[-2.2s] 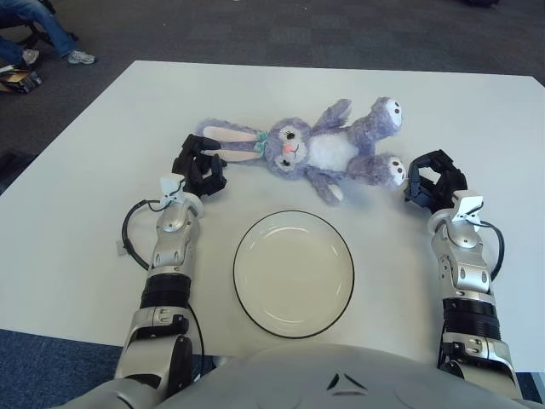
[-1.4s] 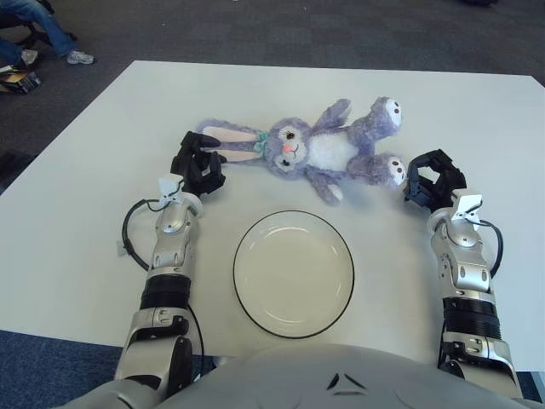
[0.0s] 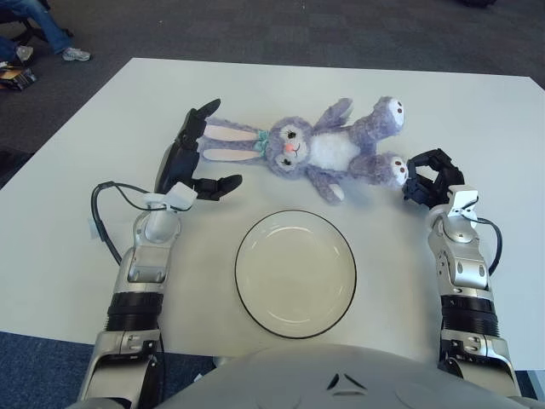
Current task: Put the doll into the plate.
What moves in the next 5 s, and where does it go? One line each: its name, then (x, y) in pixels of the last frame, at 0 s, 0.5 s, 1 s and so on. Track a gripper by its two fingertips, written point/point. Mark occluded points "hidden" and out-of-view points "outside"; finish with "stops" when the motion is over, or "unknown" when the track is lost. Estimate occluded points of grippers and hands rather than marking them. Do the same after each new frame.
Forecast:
left gripper: (241, 179)/(219, 101) (251, 171)/(233, 85) (263, 164)/(253, 71) (282, 158)/(287, 63) (290, 160)/(306, 72) (293, 165)/(316, 84) (296, 170)/(324, 97) (297, 174)/(323, 108) (295, 175)/(318, 114) (294, 171)/(315, 113) (299, 167)/(317, 110)

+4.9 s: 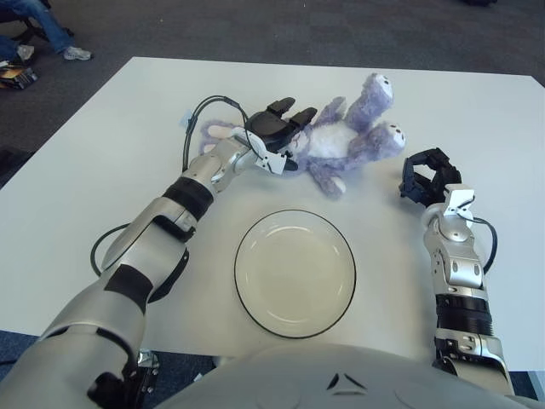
purple plush bunny doll: (317, 141) (323, 140) (326, 139) (325, 139) (324, 139) (325, 140) (325, 142) (326, 143) (327, 143) (311, 146) (285, 150)
left gripper: (297, 167)/(316, 110) (308, 166)/(321, 113) (313, 166)/(323, 116) (309, 169)/(321, 122) (306, 171)/(318, 128) (304, 171)/(319, 129) (303, 171)/(320, 131) (302, 170)/(320, 132) (302, 170)/(320, 132) (286, 172)/(304, 133) (260, 174)/(279, 135)

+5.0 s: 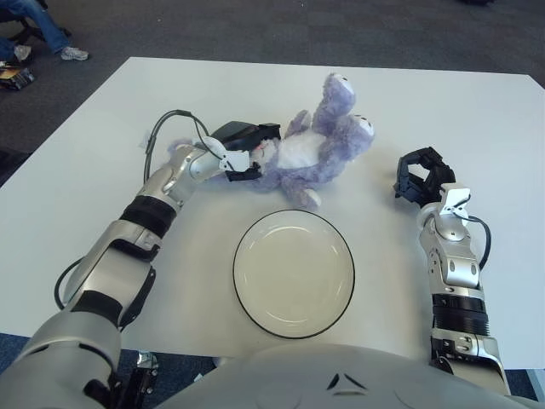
purple plush bunny doll: (285, 151) (286, 139) (284, 138) (286, 149) (290, 178) (294, 213) (297, 237) (300, 258) (301, 257) (313, 241) (312, 259)
left gripper: (261, 175)/(279, 135) (254, 167)/(275, 123) (248, 166)/(271, 121) (243, 175)/(270, 127) (240, 202)/(273, 152) (240, 231)/(277, 182) (242, 250)/(282, 203) (244, 266)/(286, 221) (244, 264)/(286, 219) (258, 276)/(292, 213) (256, 275)/(303, 211)

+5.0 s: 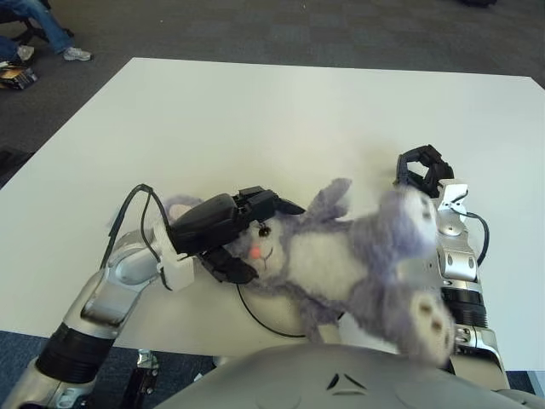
purple plush bunny doll: (312, 260) (310, 259) (310, 261) (310, 261) (313, 261) (313, 261) (313, 261) (313, 261) (313, 255) (313, 239) (313, 232)
left gripper: (256, 275)/(304, 211) (237, 271)/(307, 204) (233, 258)/(304, 187) (209, 196)/(274, 147) (189, 162)/(221, 112) (186, 148)/(209, 97) (194, 144)/(213, 107) (205, 143)/(221, 123) (213, 148)/(227, 139) (213, 150)/(227, 144) (210, 147)/(224, 142)

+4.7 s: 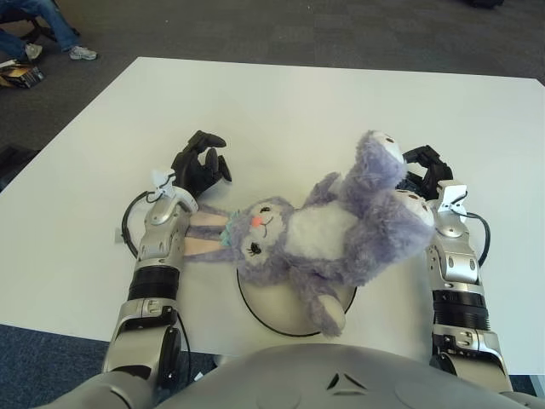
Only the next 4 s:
left gripper: (212, 149)/(226, 144) (209, 146)/(223, 141) (206, 146)/(220, 141) (203, 145)/(219, 140) stops

